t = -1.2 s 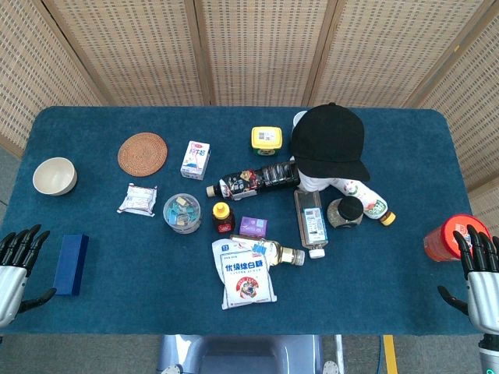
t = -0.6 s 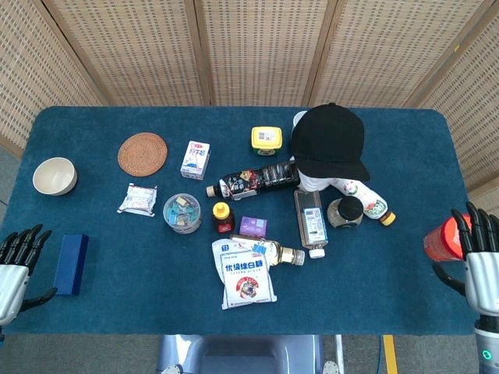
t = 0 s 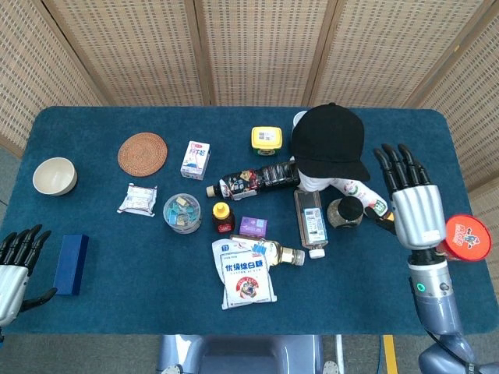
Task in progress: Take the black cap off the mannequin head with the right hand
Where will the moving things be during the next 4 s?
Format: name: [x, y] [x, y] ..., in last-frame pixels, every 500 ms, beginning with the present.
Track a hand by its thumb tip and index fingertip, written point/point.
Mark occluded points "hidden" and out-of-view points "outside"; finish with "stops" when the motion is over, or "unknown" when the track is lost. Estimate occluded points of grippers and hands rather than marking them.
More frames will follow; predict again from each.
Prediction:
black baseball cap: [329, 143] [329, 143] [331, 139] [335, 132] [358, 92] [343, 91] [292, 136] [255, 187] [257, 203]
left robot hand: [57, 289]/[51, 231] [52, 288]/[43, 229] stops
right robot hand: [366, 210]/[376, 150] [342, 193]/[343, 142] [344, 171]/[346, 145] [345, 164]/[344, 144] [359, 129]/[361, 110] [349, 140]/[347, 123] [312, 193]/[300, 180] [271, 238]/[259, 228] [275, 250]/[264, 242]

